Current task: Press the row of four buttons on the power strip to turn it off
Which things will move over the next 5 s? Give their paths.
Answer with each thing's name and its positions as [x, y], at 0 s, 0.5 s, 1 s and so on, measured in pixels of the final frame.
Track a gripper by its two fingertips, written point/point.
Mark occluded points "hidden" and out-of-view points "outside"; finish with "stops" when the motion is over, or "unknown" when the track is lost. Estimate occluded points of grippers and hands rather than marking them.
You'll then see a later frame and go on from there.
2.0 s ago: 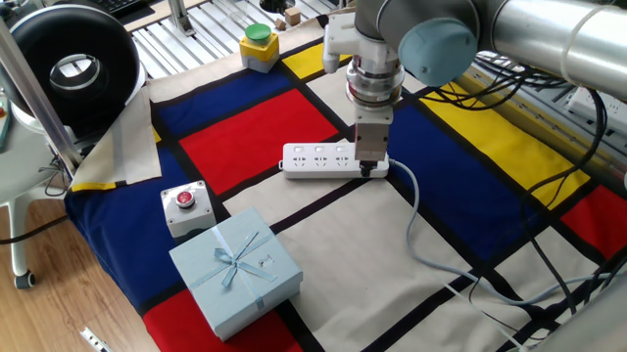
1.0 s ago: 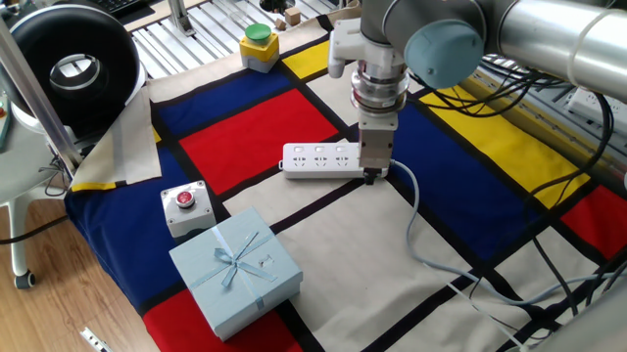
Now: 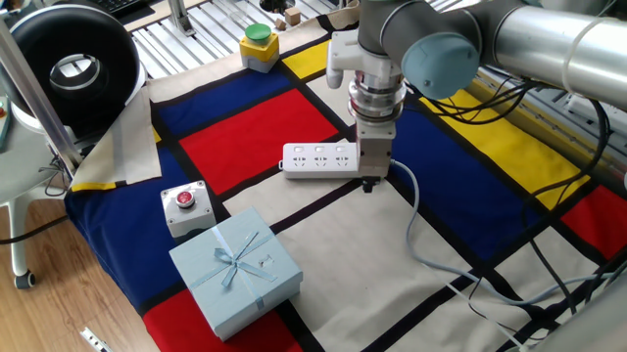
gripper: [368, 182]/[367, 151] [368, 186]/[367, 154] [365, 186]/[365, 154] [365, 185]/[364, 153] [364, 185]/[363, 154] [366, 177]/[365, 146] [351, 173]/[351, 142] [344, 174]/[345, 143] stops

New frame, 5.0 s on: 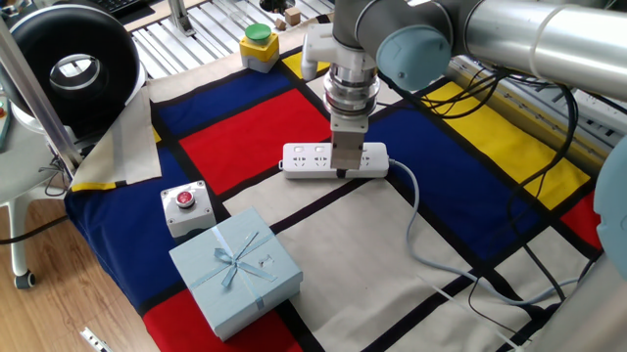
gripper: [342, 175]/[343, 145] [342, 177]/[343, 146] [343, 176]/[344, 146] [343, 177]/[344, 147] [342, 177]/[344, 147] [341, 177]/[343, 147] [341, 177]/[343, 147] [342, 176]/[343, 146] [342, 174]/[343, 144] [334, 173]/[336, 143] [326, 174]/[328, 144]

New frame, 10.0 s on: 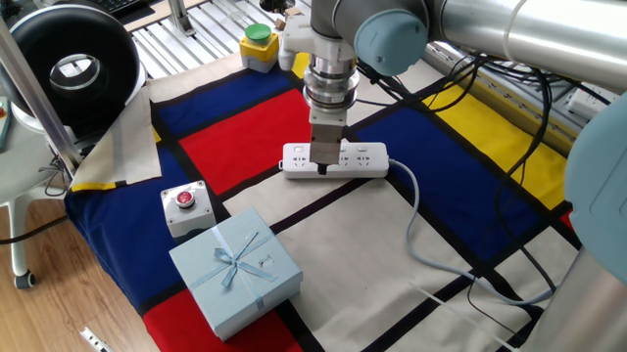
gripper: [323, 172]/[327, 142] [329, 172]/[330, 143] [325, 172]/[326, 142] [304, 172]/[306, 143] [293, 174]/[297, 144] [294, 174]/[298, 144] stops

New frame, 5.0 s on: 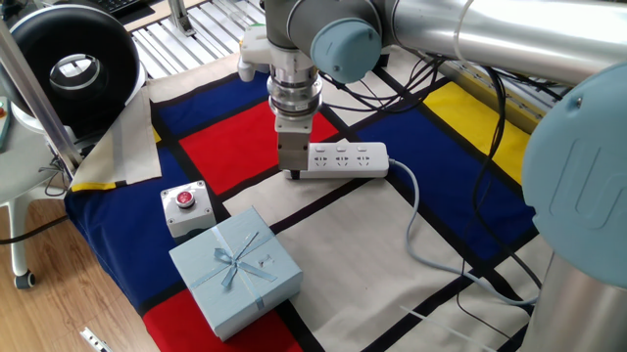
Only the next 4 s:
gripper: [297, 177]/[301, 147] [298, 176]/[301, 146] [297, 176]/[301, 146] [297, 172]/[301, 142] [287, 163]/[295, 134] [272, 135]/[288, 107] [272, 110]/[293, 85] [283, 100]/[308, 77] [297, 106]/[325, 84]

